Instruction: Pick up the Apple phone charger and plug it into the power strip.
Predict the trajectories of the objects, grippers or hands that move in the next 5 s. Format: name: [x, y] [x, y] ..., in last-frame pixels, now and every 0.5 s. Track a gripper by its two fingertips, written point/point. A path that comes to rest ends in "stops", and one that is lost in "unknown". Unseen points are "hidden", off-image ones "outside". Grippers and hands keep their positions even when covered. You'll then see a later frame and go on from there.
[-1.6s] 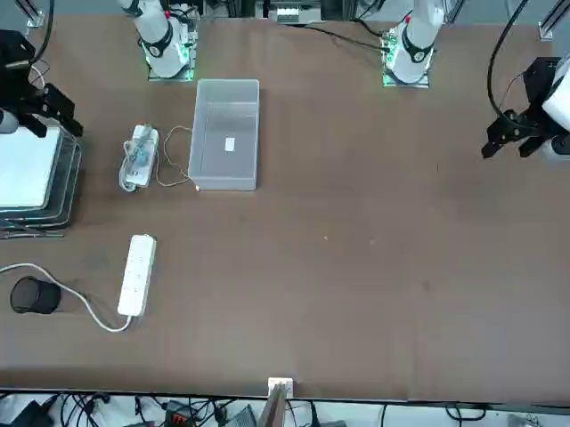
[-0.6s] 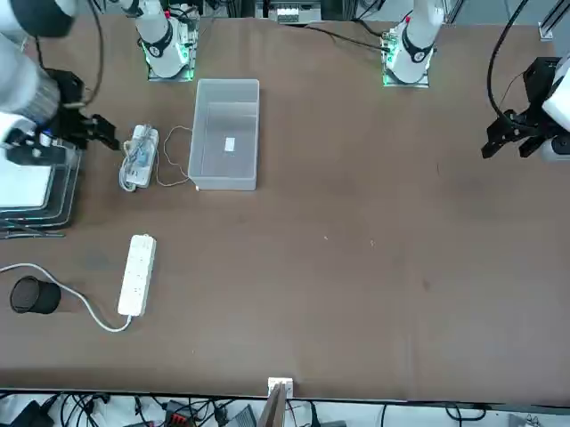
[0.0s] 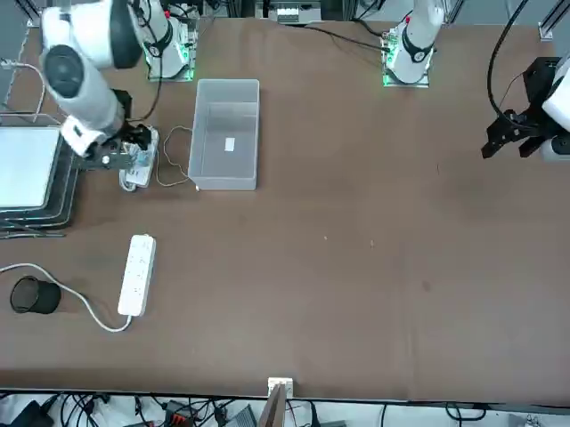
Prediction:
left gripper: [121, 149]/[147, 148] [128, 151]/[153, 150] [132, 151]/[156, 151] [133, 152]/[156, 153] [134, 154]/[155, 155] [135, 156]/[153, 157] [136, 157]/[151, 157] [136, 157]/[148, 157] stops

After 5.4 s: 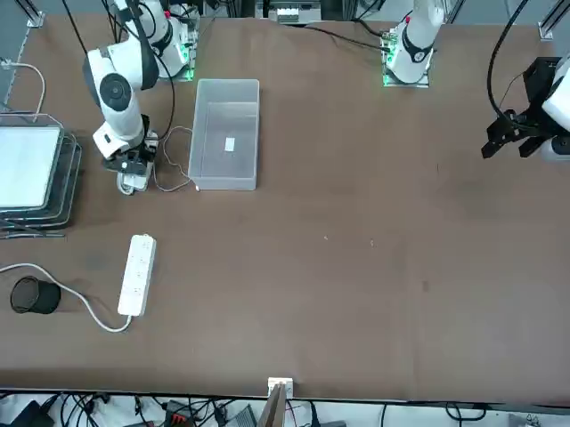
light blue phone charger: hidden hidden [132, 199] [130, 226] [128, 236] [129, 237] [134, 236] [137, 237] stops
left gripper: [132, 159]/[143, 161] [129, 170]/[141, 172] [127, 195]/[139, 196] [127, 223]/[139, 224] [125, 233]/[137, 235] [127, 233]/[138, 235] [131, 233]/[142, 235] [133, 234]/[145, 236] stops

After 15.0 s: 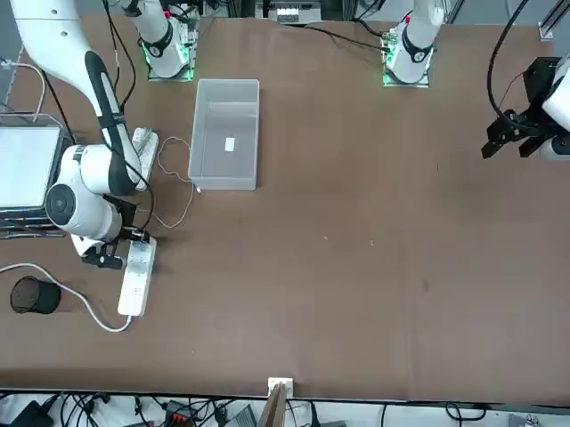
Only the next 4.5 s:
left gripper: [136, 240]/[148, 242] [136, 240]/[148, 242] [136, 240]/[148, 243] [136, 240]/[148, 243] [135, 241]/[150, 244] [133, 244]/[153, 247] [124, 241]/[148, 244] [108, 231]/[134, 235] [85, 212]/[115, 214] [69, 197]/[103, 198]

